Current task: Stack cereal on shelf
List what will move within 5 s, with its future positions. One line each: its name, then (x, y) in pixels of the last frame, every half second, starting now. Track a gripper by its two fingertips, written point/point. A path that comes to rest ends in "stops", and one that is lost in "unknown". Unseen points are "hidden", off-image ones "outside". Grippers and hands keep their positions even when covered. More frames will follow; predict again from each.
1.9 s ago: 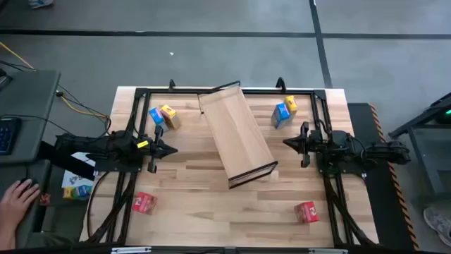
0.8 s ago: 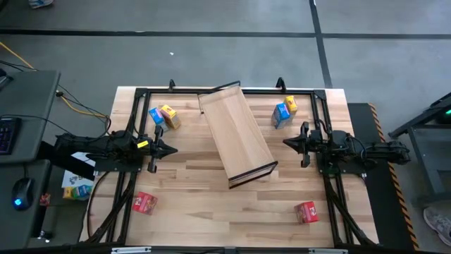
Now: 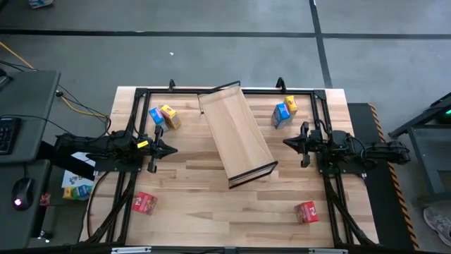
blue cereal box: (280, 116) (280, 116) (280, 116) (280, 116) (280, 116) (280, 116) (280, 116) (280, 116) (280, 116) (281, 114) (272, 92)
robot's right gripper: (283, 142)/(283, 142) (283, 142)/(283, 142) (283, 142)/(283, 142) (283, 142)/(283, 142) (289, 134)/(289, 134) (307, 95)/(306, 95) (282, 110)/(294, 108) (278, 115)/(290, 112) (274, 118)/(286, 115) (277, 117)/(285, 115) (274, 90)/(278, 89)

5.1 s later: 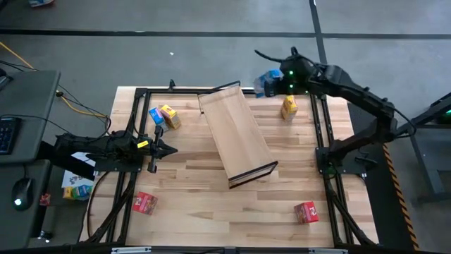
blue cereal box: (268, 83) (242, 90) (242, 97) (242, 97) (243, 95) (241, 94) (238, 94) stops
robot's left gripper: (177, 151)/(177, 151) (177, 151)/(177, 151) (177, 151)/(177, 151) (177, 151)/(177, 151) (177, 151)/(177, 151) (177, 151)/(177, 151) (177, 151)/(177, 151) (177, 151)/(177, 151) (177, 151)/(177, 151) (177, 151)/(177, 151) (165, 133)/(165, 133)
robot's right gripper: (269, 86)/(273, 85) (248, 93)/(252, 91) (242, 97)/(248, 94) (236, 97)/(245, 92) (238, 91)/(247, 87) (237, 88)/(241, 87) (237, 88)/(240, 87) (234, 88)/(243, 86) (236, 83)/(245, 79) (264, 83)/(273, 75) (283, 104)/(290, 99)

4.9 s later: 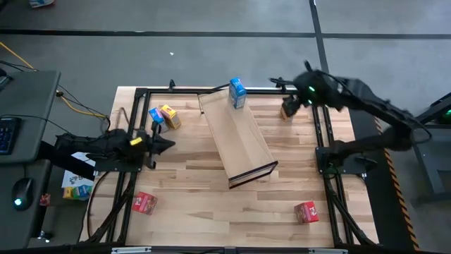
blue cereal box: (159, 120) (159, 120) (159, 120) (159, 120) (159, 120) hidden hidden (161, 121) (166, 117) (212, 97) (221, 105)
robot's left gripper: (174, 142)/(174, 142) (156, 101)/(156, 101) (155, 112)/(164, 112) (146, 117)/(158, 113) (149, 118)/(161, 113) (149, 124)/(160, 119) (154, 125)/(164, 120) (156, 122)/(161, 120) (160, 114)/(164, 113) (209, 95)/(213, 99) (220, 101)/(222, 107)
robot's right gripper: (283, 100)/(291, 94) (283, 103)/(287, 101) (275, 106)/(280, 104) stops

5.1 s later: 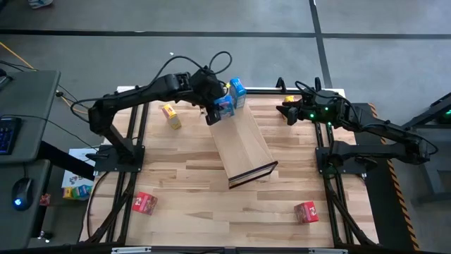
robot's left gripper: (221, 102)/(223, 108) (222, 98)/(224, 104) (222, 97)/(225, 106) (217, 89)/(220, 99) (210, 82)/(215, 91) (201, 91)/(204, 94) (222, 123)/(222, 123) (224, 112)/(224, 112) (217, 109)/(217, 109) (213, 100)/(213, 100) (205, 92)/(205, 92)

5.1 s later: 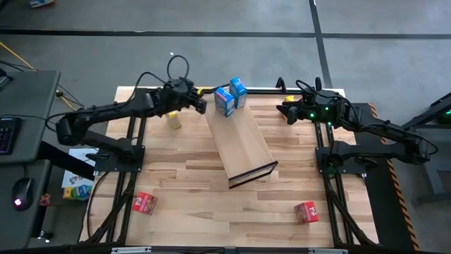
robot's left gripper: (204, 95)/(204, 95) (218, 113)/(218, 113) (215, 105)/(215, 105) (218, 107)/(218, 107) (216, 102)/(216, 102) (215, 99)/(215, 99) (198, 79)/(198, 79) (192, 75)/(192, 75) stops
robot's right gripper: (276, 106)/(282, 103) (276, 106)/(282, 103) (276, 106)/(282, 103) (276, 103)/(281, 100) (270, 108)/(273, 106) (255, 122)/(258, 118) (244, 126)/(244, 125) (231, 121)/(231, 121) (229, 115)/(229, 115) (229, 112)/(229, 112) (226, 108)/(226, 108)

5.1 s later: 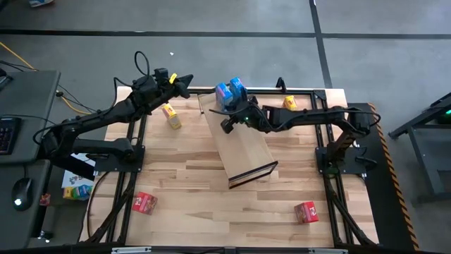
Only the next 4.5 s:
yellow cereal box: (289, 108) (289, 108) (289, 108) (289, 108) (289, 108) (289, 108) (290, 107) (286, 95) (262, 104) (251, 109)
robot's right gripper: (225, 107)/(225, 107) (224, 111)/(224, 111) (262, 115)/(262, 114) (282, 108)/(292, 105) (283, 106)/(297, 103) (283, 109)/(295, 106) (289, 107)/(295, 106) (289, 95)/(293, 94) (266, 108)/(270, 105) (251, 110)/(256, 108)

